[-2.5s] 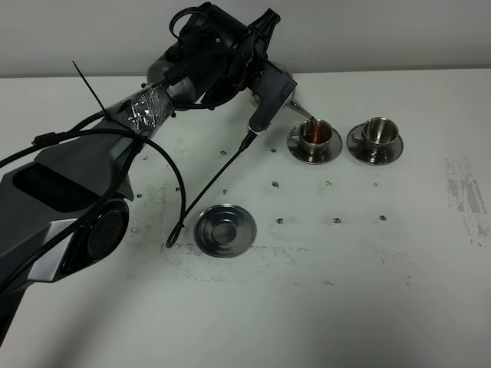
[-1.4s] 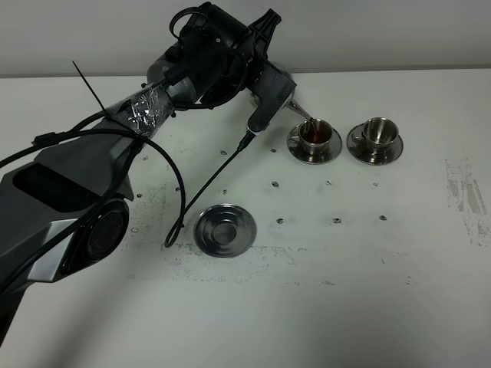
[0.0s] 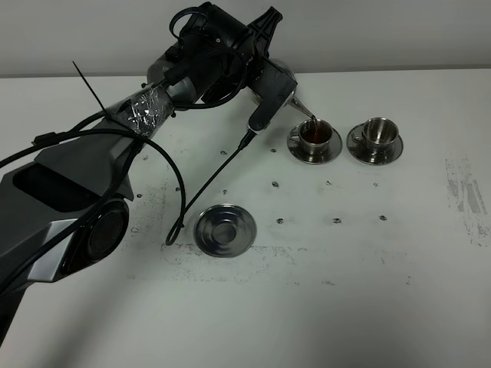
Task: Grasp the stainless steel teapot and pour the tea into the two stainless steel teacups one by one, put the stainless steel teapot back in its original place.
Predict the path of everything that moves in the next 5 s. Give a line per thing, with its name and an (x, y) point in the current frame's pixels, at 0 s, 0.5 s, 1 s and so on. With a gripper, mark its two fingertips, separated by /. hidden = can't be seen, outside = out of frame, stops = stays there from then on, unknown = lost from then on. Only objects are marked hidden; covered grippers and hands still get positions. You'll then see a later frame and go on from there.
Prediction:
stainless steel teapot: (271, 84) (271, 84) (271, 85) (271, 85) (268, 78) (246, 53) (242, 91) (237, 127) (236, 132) (273, 130) (302, 110)
black robot gripper: (245, 65)/(239, 74) (245, 65)/(239, 74) (245, 66)/(239, 74) (245, 67)/(239, 75) (237, 70)/(234, 79) (209, 71)/(217, 78) (212, 111)/(220, 117) (211, 146)/(219, 152) (210, 151)/(219, 157) (242, 147)/(250, 154) (267, 130)/(275, 137)

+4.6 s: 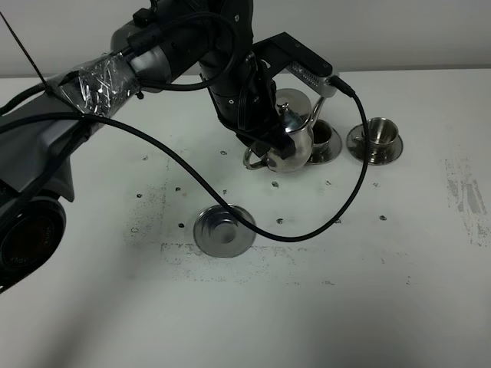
stainless steel teapot: (287, 130) (308, 96) (325, 69) (334, 66) (338, 68) (341, 69) (341, 74) (340, 80) (333, 82) (327, 81) (325, 78)
black robot gripper: (253, 147)/(262, 154) (272, 117)/(280, 124) (290, 87)/(297, 95) (300, 78)/(305, 87) (303, 74)/(306, 84) (307, 71)/(307, 82) (309, 71)/(307, 82) (310, 73)/(307, 83) (306, 71)/(302, 80) (302, 67)/(297, 77) (301, 64)/(295, 74)

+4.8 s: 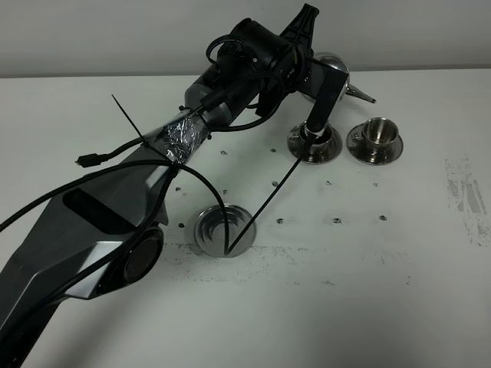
stainless steel teapot: (324, 78) (328, 77) (331, 76) (334, 76) (337, 80) (342, 77) (345, 77) stops
black robot gripper: (299, 64)/(294, 74) (304, 64)/(299, 74) (309, 61)/(303, 70) (313, 60)/(307, 68) (319, 63)/(312, 71) (325, 60)/(317, 68) (329, 60)/(321, 67) stops

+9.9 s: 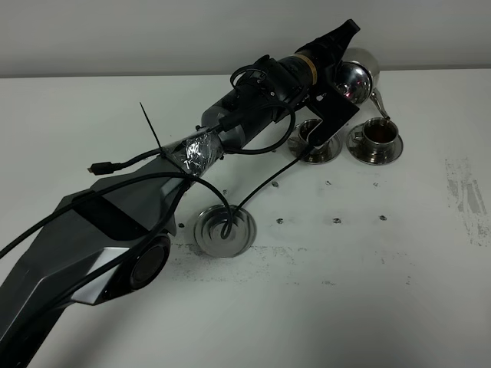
stainless steel teapot: (352, 76) (352, 76) (348, 68) (333, 29) (362, 69) (377, 129) (376, 167) (376, 180) (381, 141) (360, 97) (315, 113)
black robot gripper: (338, 58)/(329, 65) (336, 59)/(328, 66) (325, 56)/(319, 64) (299, 38)/(301, 48) (320, 84)/(325, 94) (334, 142)/(339, 151) (334, 177)/(338, 186) (334, 188)/(338, 197) (337, 153)/(341, 162) (317, 115)/(323, 124) (273, 131)/(279, 140)

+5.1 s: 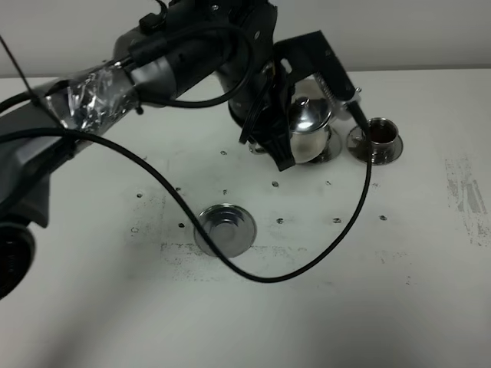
stainless steel teapot: (303, 122) (271, 160) (238, 199) (228, 213) (227, 217) (226, 217) stops
black robot gripper: (261, 140)/(267, 149) (232, 177)/(238, 186) (203, 215)/(209, 223) (193, 232)/(199, 239) (193, 234)/(199, 241) (191, 233)/(200, 242) (182, 228)/(201, 247) (174, 217)/(201, 243) (130, 179)/(168, 212) (17, 146)/(58, 180) outside

